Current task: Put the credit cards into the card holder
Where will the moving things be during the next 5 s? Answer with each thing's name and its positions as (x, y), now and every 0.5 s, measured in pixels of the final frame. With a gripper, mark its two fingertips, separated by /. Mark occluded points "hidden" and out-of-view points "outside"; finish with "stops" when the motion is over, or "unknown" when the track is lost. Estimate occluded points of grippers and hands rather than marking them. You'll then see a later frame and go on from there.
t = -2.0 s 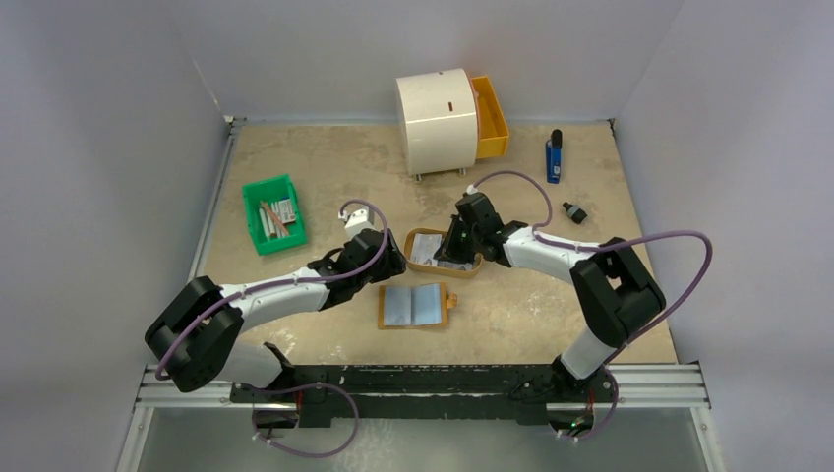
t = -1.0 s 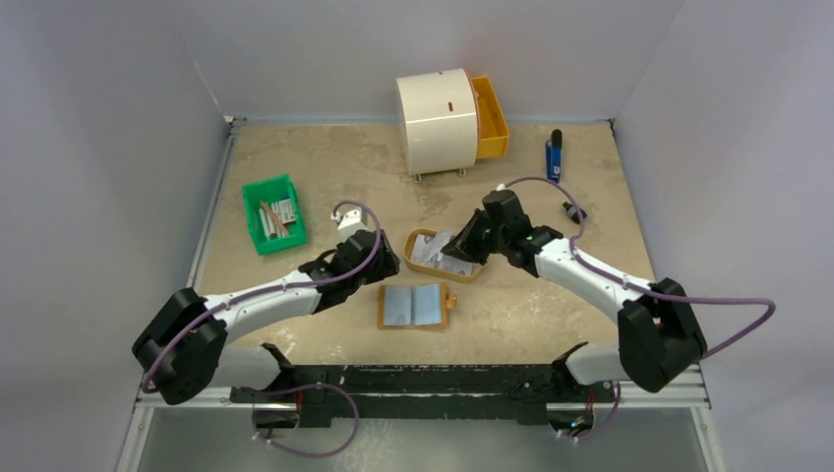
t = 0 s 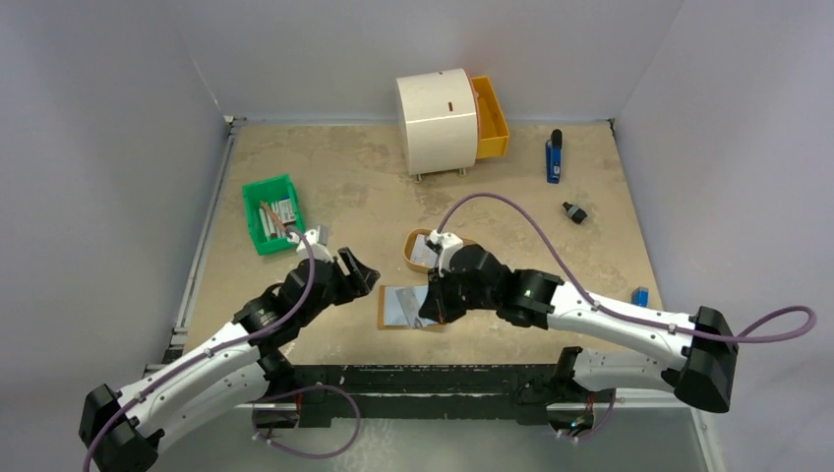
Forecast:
robot's left gripper: (356, 279)/(377, 273) (348, 305)/(373, 298) (349, 311)/(371, 303) (353, 309)/(374, 301) (354, 308)/(376, 300) (356, 308)/(377, 300) (357, 307)/(377, 300) (358, 307)/(378, 299) (362, 307)/(379, 301) stops

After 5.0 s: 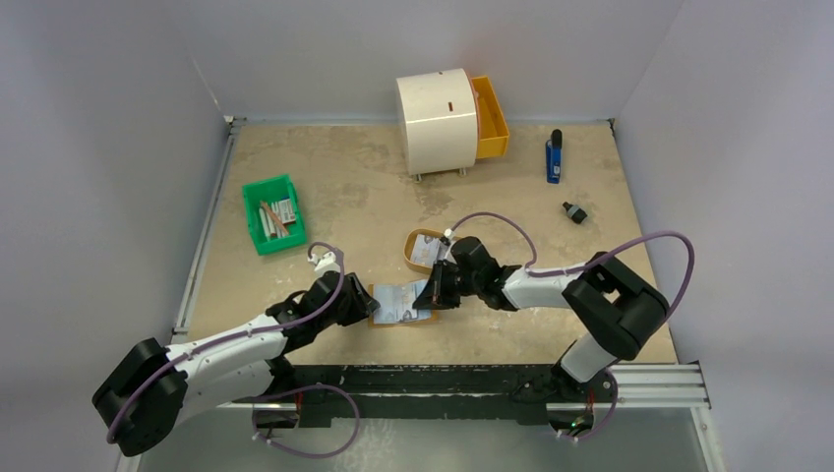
silver credit card: (407, 304) (404, 304) (399, 305) (394, 306) (388, 307) stops
robot's right gripper: (414, 306)/(414, 306) (411, 306)/(411, 306) (409, 309)/(409, 309) (400, 310)/(400, 310) (393, 310)/(393, 310) (392, 312)/(401, 313) (391, 311)/(398, 312) (387, 312)/(393, 312) (393, 309)/(400, 309) stops

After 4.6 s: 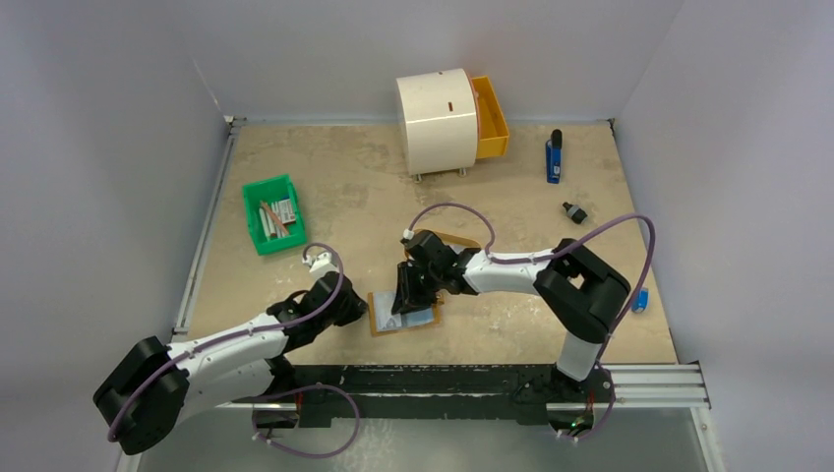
robot's left gripper: (365, 306)/(367, 305) (351, 307)/(361, 303) (370, 301)/(395, 296) (389, 303)/(414, 301) (391, 304)/(416, 302) (396, 304)/(418, 301) (398, 298)/(419, 297) (399, 295)/(412, 294) (381, 287)/(413, 284) (349, 292)/(379, 284) (341, 297)/(372, 288)
robot's right gripper: (393, 312)/(398, 312) (398, 303)/(408, 302) (445, 315)/(459, 315) (429, 314)/(440, 316) (429, 316)/(433, 317) (428, 314)/(428, 314) (425, 314)/(425, 314) (425, 314)/(425, 314) (430, 285)/(446, 286) (438, 248)/(454, 253) (428, 246)/(443, 251)

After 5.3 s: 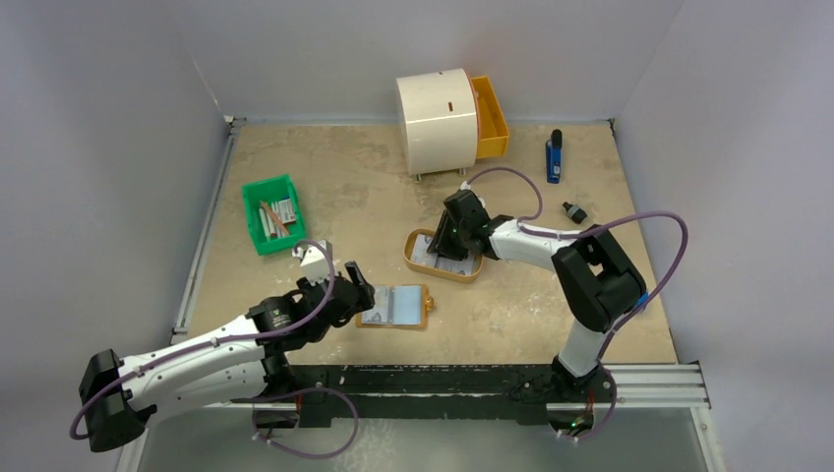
silver credit card: (427, 249) (428, 249) (429, 249) (428, 248) (427, 246) (428, 247) (430, 286) (432, 322) (429, 324) stops
robot's left gripper: (341, 297)/(372, 288) (341, 298)/(372, 289) (341, 298)/(371, 290) (341, 298)/(371, 290) (338, 298)/(369, 289) (335, 297)/(366, 288) (357, 298)/(388, 293) (371, 300)/(403, 296) (370, 298)/(402, 293) (367, 300)/(399, 296) (374, 297)/(406, 293)
robot's right gripper: (430, 250)/(439, 253) (437, 255)/(442, 257) (439, 250)/(439, 250) (433, 246)/(433, 246) (436, 237)/(436, 237) (435, 239)/(435, 239) (436, 312)/(436, 312) stops

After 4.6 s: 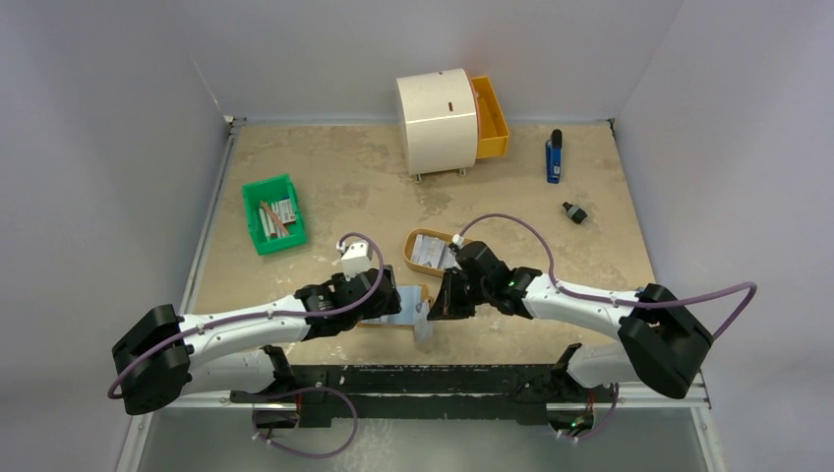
robot's left gripper: (367, 301)/(398, 297) (375, 296)/(407, 292) (374, 297)/(406, 293) (377, 299)/(408, 296) (381, 298)/(411, 297) (388, 296)/(413, 298) (396, 297)/(414, 299) (396, 297)/(411, 299) (396, 296)/(412, 297) (387, 291)/(414, 292) (382, 286)/(411, 286)
robot's right gripper: (429, 316)/(429, 316) (435, 312)/(435, 312) (434, 322)/(434, 322) (429, 320)/(429, 320) (433, 320)/(433, 320) (446, 322)/(446, 322) (446, 322)/(446, 322) (437, 323)/(437, 323) (426, 323)/(426, 323) (420, 317)/(420, 317) (413, 313)/(413, 313)

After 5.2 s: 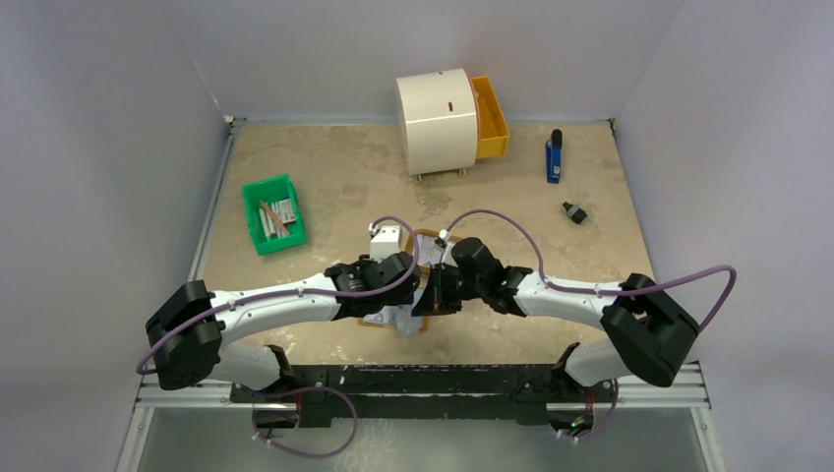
silver credit card: (408, 318) (408, 318) (410, 319) (408, 318) (399, 312) (396, 312) (395, 312) (392, 308) stops
robot's left gripper: (384, 287)/(408, 288) (388, 284)/(394, 284) (384, 286)/(386, 286) (370, 290)/(372, 290) (354, 294)/(369, 292) (342, 297)/(357, 295) (341, 302)/(353, 300) stops
robot's right gripper: (413, 312)/(413, 312) (413, 313)/(413, 313) (415, 315)/(415, 315) (417, 314)/(417, 314) (405, 305)/(405, 305) (404, 306)/(404, 306) (402, 305)/(402, 305) (397, 302)/(397, 302) stops

